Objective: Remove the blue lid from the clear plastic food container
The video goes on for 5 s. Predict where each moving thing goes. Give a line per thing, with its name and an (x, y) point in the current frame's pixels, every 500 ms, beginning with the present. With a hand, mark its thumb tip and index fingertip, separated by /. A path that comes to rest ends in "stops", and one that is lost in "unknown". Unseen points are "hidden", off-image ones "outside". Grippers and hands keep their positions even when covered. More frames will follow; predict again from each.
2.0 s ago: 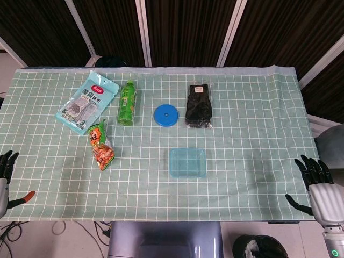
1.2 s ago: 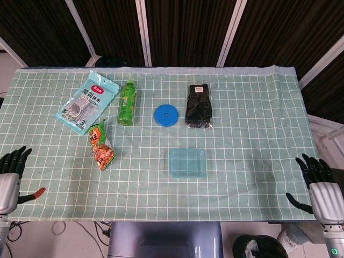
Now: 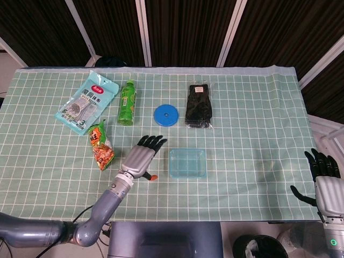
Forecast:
blue translucent lid: (188, 163) (188, 163) (190, 161) (190, 158) (181, 161) (169, 168) (171, 168) (174, 173) (179, 176) stops
clear plastic food container: (188, 163) (188, 163) (190, 162) (190, 159) (181, 161) (169, 169) (171, 169) (174, 174) (179, 177) stops
left robot hand: (157, 177)/(167, 140) (176, 181)/(185, 145) (185, 178)/(193, 144) (184, 174)/(195, 142) (172, 175)/(189, 146) (157, 180)/(178, 153) (160, 181)/(180, 153) (163, 185)/(184, 158) (168, 188)/(188, 161) stops
right robot hand: (291, 186)/(305, 152) (290, 186)/(304, 152) (289, 187)/(303, 152) (288, 187)/(302, 152) (270, 189)/(280, 155) (227, 197)/(228, 161) (192, 205)/(191, 171) (187, 197)/(189, 163) (188, 194)/(191, 160) stops

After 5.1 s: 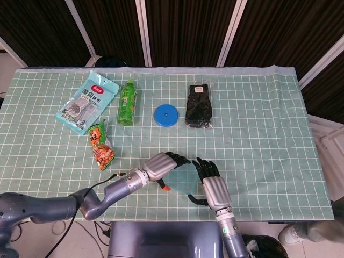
blue translucent lid: (181, 177) (181, 175) (181, 176) (180, 176) (180, 175) (180, 175) (180, 175) (181, 175) (181, 174) (183, 171) (187, 171)
clear plastic food container: (181, 177) (181, 176) (181, 176) (180, 176) (180, 176) (180, 176) (180, 177) (180, 177) (179, 177) (177, 176) (171, 180)
left robot hand: (170, 189)/(191, 162) (170, 188)/(190, 161) (169, 190)/(190, 162) (169, 190)/(189, 162) (169, 189)/(190, 159) (169, 189)/(190, 159) (167, 187)/(189, 157) (162, 184)/(184, 153) (147, 177)/(167, 145) (141, 173)/(159, 139) (137, 169)/(153, 134)
right robot hand: (188, 195)/(192, 161) (187, 192)/(193, 158) (186, 193)/(191, 159) (185, 192)/(191, 157) (185, 189)/(191, 156) (183, 188)/(184, 173) (182, 186)/(185, 180) (184, 185)/(188, 179) (184, 185)/(188, 180) (181, 182)/(188, 182) (181, 168)/(189, 169)

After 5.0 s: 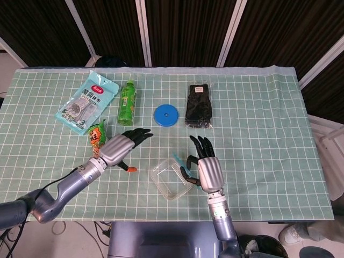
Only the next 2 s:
blue translucent lid: (187, 171) (200, 154) (221, 159) stops
left robot hand: (137, 169)/(153, 134) (135, 169)/(151, 134) (127, 169)/(141, 132) (94, 171)/(96, 130) (29, 195)/(11, 155)
right robot hand: (181, 168)/(189, 169) (197, 149)/(205, 152) (228, 139)/(243, 110) (254, 155)/(267, 123) (285, 192)/(299, 156)

